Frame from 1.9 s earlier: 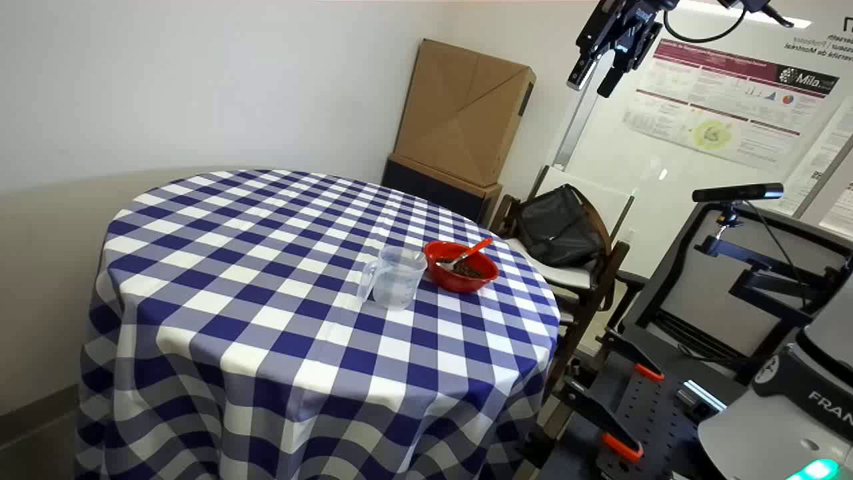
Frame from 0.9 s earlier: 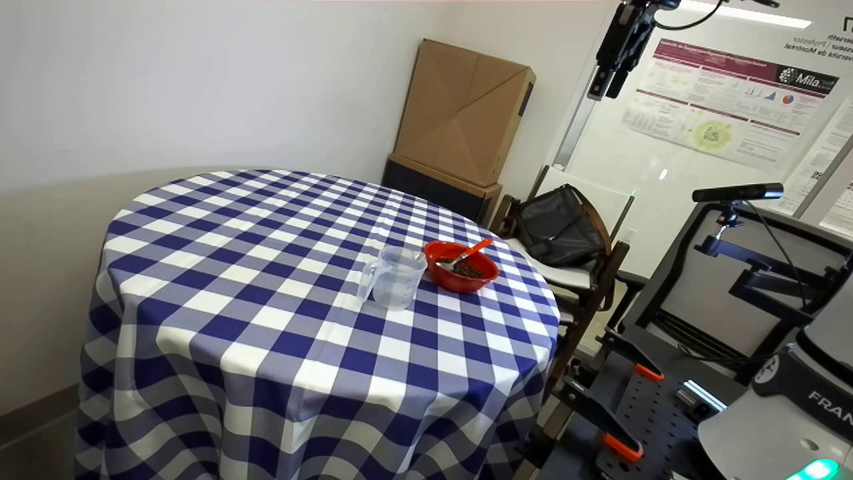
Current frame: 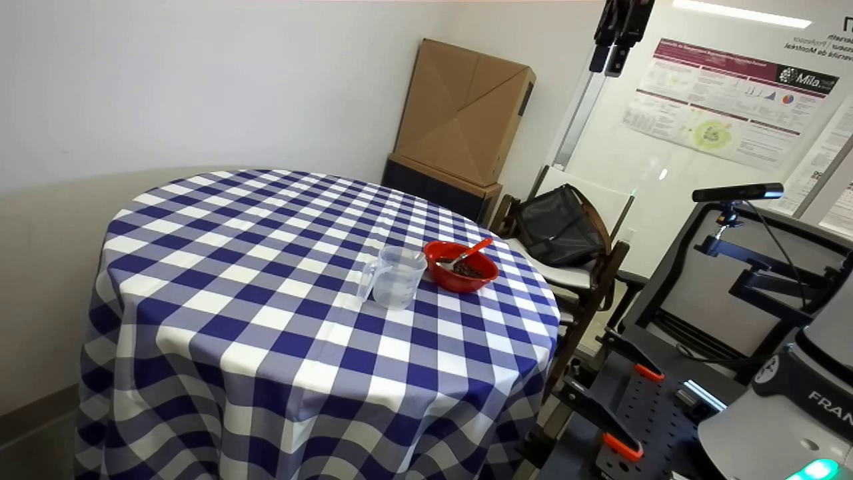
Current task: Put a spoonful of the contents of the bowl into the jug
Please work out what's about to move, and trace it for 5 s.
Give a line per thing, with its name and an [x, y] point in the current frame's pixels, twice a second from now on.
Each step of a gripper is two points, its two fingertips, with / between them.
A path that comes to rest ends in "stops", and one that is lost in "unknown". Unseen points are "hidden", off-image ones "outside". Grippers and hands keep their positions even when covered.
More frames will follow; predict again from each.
gripper: [595, 73]/[610, 78] [596, 72]/[622, 74] [590, 70]/[617, 70] [590, 70]/[616, 70] [566, 69]/[591, 75] [543, 82]/[569, 90] [534, 102]/[561, 108] [519, 121]/[549, 127] [515, 153]/[547, 160] [520, 179]/[554, 187] [518, 190]/[553, 199]

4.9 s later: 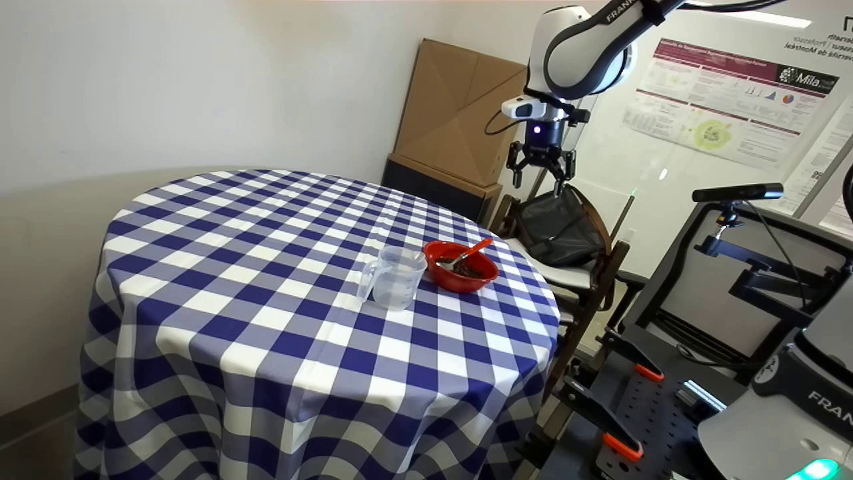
gripper: [520, 188]/[555, 196] [511, 199]/[545, 208] [501, 215]/[535, 225] [496, 231]/[530, 240] [487, 237]/[521, 247] [478, 236]/[512, 247] [476, 241]/[510, 251] [481, 249]/[500, 254] [487, 251]/[489, 252] [483, 248]/[489, 250] [472, 241]/[498, 248]

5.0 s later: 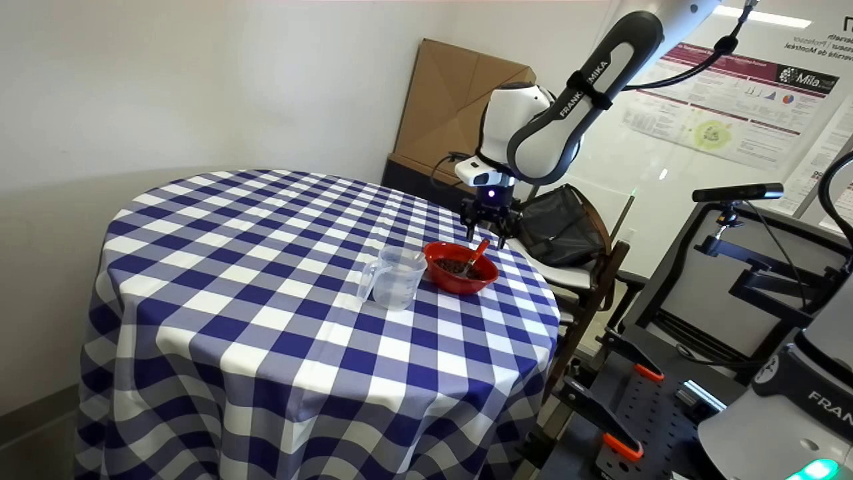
red-handled metal spoon: [473, 259] [473, 259] [472, 259] [471, 256] [471, 252] [468, 245] [462, 231] [459, 231] [459, 237] stops
gripper: [472, 241]/[498, 248] [473, 242]/[492, 248] [477, 244]/[485, 247] [477, 237]/[485, 239] [480, 228]/[488, 229] [474, 218]/[482, 220] [467, 198]/[475, 200] [467, 199]/[474, 202] [469, 211]/[476, 213] stops

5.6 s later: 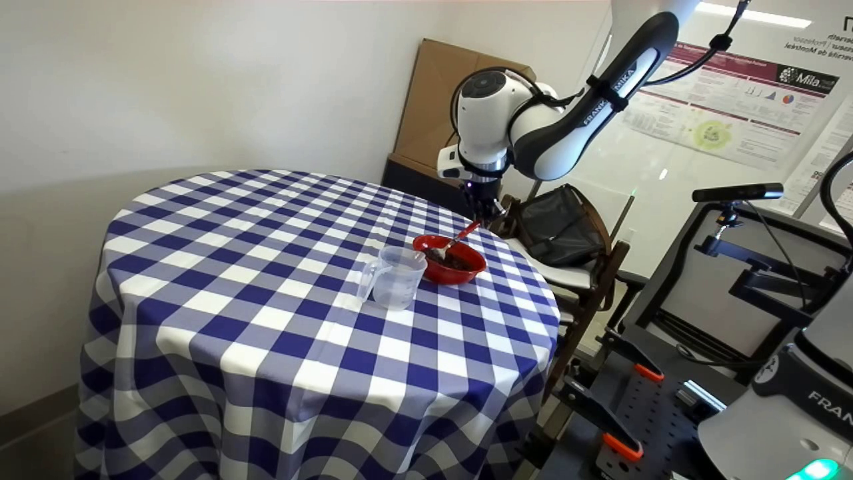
red-handled metal spoon: [454, 241] [469, 250] [472, 252] [466, 247] [458, 242] [456, 238] [459, 236] [462, 235] [462, 236] [459, 236] [452, 234]
spoonful of dark beans: [449, 261] [449, 261] [447, 260] [442, 256] [436, 251] [435, 247] [439, 244] [442, 243] [442, 245] [439, 246] [431, 244]
gripper: [479, 221]/[485, 225] [495, 232]/[501, 235] [496, 236]/[502, 239] [490, 230]/[496, 233] [487, 225]/[492, 228] [487, 224]/[492, 227] [491, 222]/[496, 225] [495, 222]/[500, 225] [496, 223]/[502, 226] [491, 225]/[497, 228] [483, 224]/[489, 226]

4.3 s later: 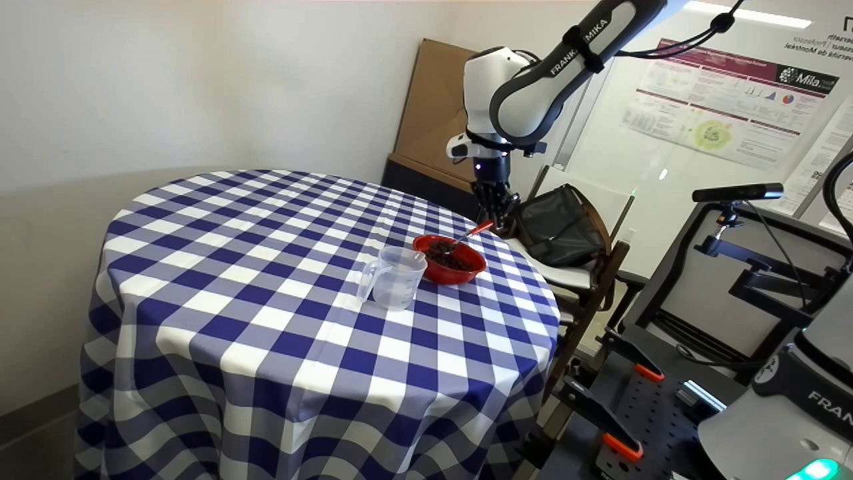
red-handled metal spoon: [461, 237] [454, 235] [448, 232] [443, 230] [439, 228] [439, 229] [438, 235] [437, 240] [435, 241] [430, 241] [422, 238]
spoonful of dark beans: [441, 247] [434, 245] [426, 243] [422, 241] [418, 239] [418, 240] [417, 247] [416, 253] [413, 255] [409, 254] [403, 251]
gripper: [493, 224]/[499, 227] [485, 225]/[491, 228] [479, 218]/[485, 221] [475, 216]/[481, 219] [472, 212]/[478, 216] [471, 212]/[478, 215] [471, 218]/[479, 221] [469, 221]/[476, 224] [465, 221]/[473, 224] [462, 220]/[469, 223] [456, 217]/[463, 220]

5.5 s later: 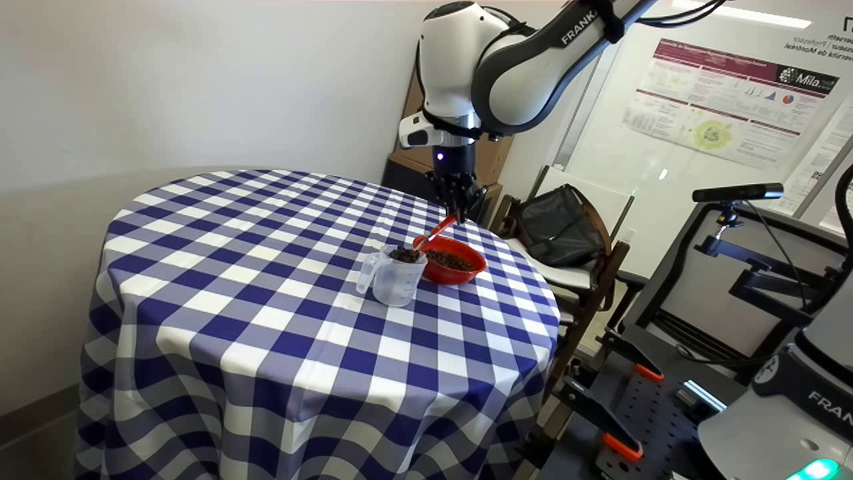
clear plastic jug: [395, 275] [397, 277] [396, 277] [400, 277] [409, 282] [411, 285] [408, 286] [405, 287] stops
spoonful of dark beans: [404, 255] [402, 258] [400, 275] [399, 290] [402, 292] [402, 295] [401, 298] stops
gripper: [453, 219]/[461, 222] [448, 219]/[456, 222] [447, 221]/[455, 224] [448, 224]/[456, 227] [445, 228]/[453, 231] [442, 227]/[451, 230] [439, 222]/[448, 226] [436, 220]/[445, 224] [432, 217]/[441, 221] [427, 212]/[437, 216] [423, 206]/[432, 209]

